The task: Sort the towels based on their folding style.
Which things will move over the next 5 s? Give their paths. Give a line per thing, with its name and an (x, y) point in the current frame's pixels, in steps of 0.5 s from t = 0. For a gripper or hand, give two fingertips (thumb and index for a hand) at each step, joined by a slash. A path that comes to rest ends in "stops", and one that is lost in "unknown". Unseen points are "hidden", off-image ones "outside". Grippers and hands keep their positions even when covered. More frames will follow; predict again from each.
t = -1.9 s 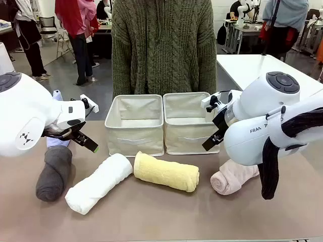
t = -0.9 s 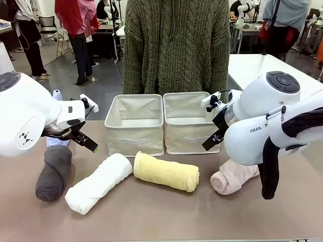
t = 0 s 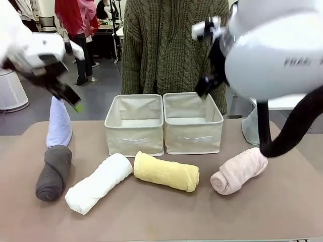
hand on the right: outside outside outside outside outside (218, 111)/(222, 117) (219, 82)/(225, 89) (218, 89)/(231, 100) (218, 118)/(237, 135) (221, 146)/(240, 165) (224, 162)/(242, 181)
robot's left gripper: (82, 112)/(65, 101) (61, 79)/(44, 69) (63, 85)/(47, 74) (63, 85)/(46, 74) (59, 77)/(47, 69) (12, 60)/(17, 61) outside outside outside stops
robot's right gripper: (225, 87)/(202, 99) (229, 63)/(202, 79) (228, 63)/(201, 79) (228, 63)/(201, 78) (240, 54)/(215, 63) (303, 61)/(295, 53) (322, 69)/(313, 63) outside/(321, 62) outside stops

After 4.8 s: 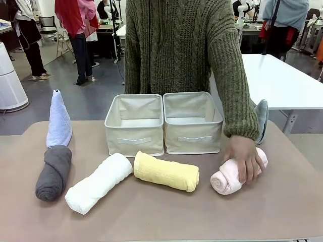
pink rolled towel: (239, 171) (238, 169) (237, 165) (234, 133) (223, 98) (205, 75) (191, 93) (188, 107) (188, 114) stops
hand on the left: outside outside outside outside outside (156, 94)/(152, 99) (168, 92)/(163, 95) (167, 93)/(163, 96) (167, 93)/(163, 96) (162, 94)/(158, 97) (154, 94)/(150, 100)
hand on the right: (224, 162)/(242, 183) (225, 160)/(241, 179) (225, 156)/(240, 173) (227, 123)/(239, 142) (222, 87)/(229, 105) (207, 64)/(207, 79) (191, 83)/(189, 98) (181, 100)/(180, 113) (179, 110)/(178, 121) (181, 105)/(181, 116) (195, 86)/(195, 95)
robot's left gripper: outside outside outside outside outside (44, 82)/(31, 79) (72, 99)/(54, 101) (72, 100)/(55, 101) (76, 103)/(57, 106) (62, 95)/(38, 95) (62, 98)/(39, 97)

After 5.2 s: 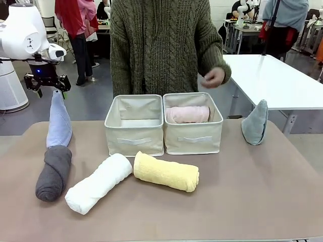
white rolled towel: (99, 184) (99, 184) (99, 184) (99, 184) (99, 184) (99, 184) (99, 184) (99, 184) (94, 178) (105, 122) (139, 60)
light blue triangle-folded towel: (59, 123) (59, 123) (59, 123) (57, 120) (46, 110) hidden hidden hidden hidden hidden hidden
hand on the left: outside outside outside outside (145, 71)/(143, 80) (120, 98)/(109, 112) (103, 148)/(80, 159) (108, 178)/(78, 183) (101, 173)/(75, 174) (114, 115)/(90, 121) (135, 68)/(145, 82)
hand on the right: (205, 78)/(202, 84) outside outside outside outside outside (220, 115)/(222, 120) (218, 110)/(220, 116) (217, 111)/(219, 117) (219, 113)/(221, 119) (220, 114)/(223, 120)
robot's left gripper: (65, 98)/(43, 97) (62, 102)/(49, 101) (62, 105)/(53, 105) (60, 106)/(56, 106) (53, 87)/(49, 86) (29, 91)/(27, 90) outside outside stops

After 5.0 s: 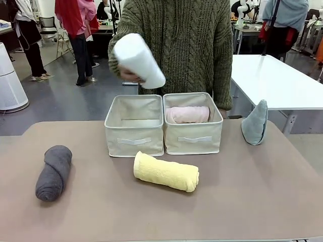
white rolled towel: (139, 60) (183, 74) (196, 101) (192, 111) (191, 115) (191, 117) (191, 120) stops
light blue triangle-folded towel: hidden (0, 118) (26, 101) (48, 103) (52, 101) (76, 95) (100, 90) (97, 88) (87, 86) (48, 94) (47, 95)
hand on the left: (135, 68)/(145, 82) (177, 72)/(184, 83) (194, 89)/(199, 102) (193, 102)/(196, 115) (195, 106)/(197, 120) (196, 108)/(198, 122) (197, 110)/(200, 124) (179, 99)/(182, 109) (158, 83)/(159, 90) (134, 92)/(131, 98) outside
hand on the right: (220, 114)/(223, 120) (215, 102)/(218, 109) (211, 93)/(215, 100) (208, 93)/(212, 101) (208, 94)/(212, 100) (208, 94)/(212, 100) (208, 94)/(212, 101) (212, 101)/(216, 108) (218, 110)/(220, 117) outside outside
robot's left gripper: outside outside (30, 73)/(28, 72) (58, 76)/(55, 75) (56, 76)/(54, 75) (85, 69)/(83, 68) (113, 66)/(111, 64) (130, 72)/(128, 70) (115, 69)/(114, 67) (40, 69)/(39, 67) (54, 72)/(53, 70)

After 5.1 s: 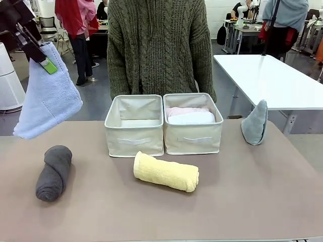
dark gray rolled towel: (54, 173) (54, 173) (54, 173) (54, 173) (54, 173) (53, 174) (62, 154) (114, 75) (159, 84) (197, 100) (197, 117)
light blue triangle-folded towel: (49, 94) (68, 93) (87, 91) hidden hidden hidden hidden hidden hidden (79, 84) (83, 86)
hand on the left: outside outside (107, 74)/(100, 81) (78, 106)/(65, 115) (70, 150)/(44, 160) (68, 167)/(39, 172) (75, 147)/(47, 152) (117, 80)/(109, 90) (159, 81)/(157, 92) (195, 91)/(197, 105) (196, 110)/(195, 125)
hand on the right: outside outside outside outside outside outside outside (215, 106)/(218, 112) (211, 97)/(214, 104) (210, 92)/(213, 100) (207, 95)/(212, 100)
robot's left gripper: (54, 71)/(53, 69) (69, 70)/(67, 68) (94, 69)/(92, 67) outside outside outside outside outside (1, 63)/outside (91, 61)/(90, 59) (96, 66)/(95, 63)

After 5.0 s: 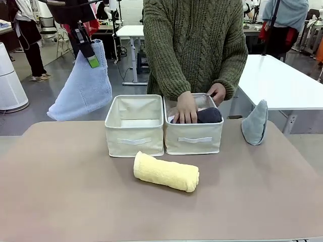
dark gray rolled towel: (197, 117) (196, 125) (196, 128) (195, 131) stops
light blue triangle-folded towel: (83, 86) (88, 86) (120, 85) (141, 91) (138, 111) (139, 123) (140, 127) stops
hand on the left: (196, 110)/(195, 125) (197, 115)/(198, 127) (200, 117)/(200, 129) (201, 120)/(201, 131) (207, 113)/(207, 127) (207, 96)/(208, 104) (169, 76)/(166, 84) outside outside outside outside
hand on the right: (207, 95)/(212, 100) (207, 95)/(212, 100) (207, 96)/(212, 101) (207, 96)/(212, 101) (207, 96)/(212, 101) (211, 97)/(214, 103) (220, 114)/(222, 119) outside outside outside outside
robot's left gripper: (96, 66)/(95, 63) (101, 65)/(100, 63) (140, 66)/(140, 64) (152, 77)/(153, 74) (149, 98)/(150, 95) (146, 116)/(147, 114) (148, 124)/(149, 121) (148, 126)/(149, 120) (147, 126)/(148, 114) (144, 119)/(146, 106) (64, 92)/(71, 75)

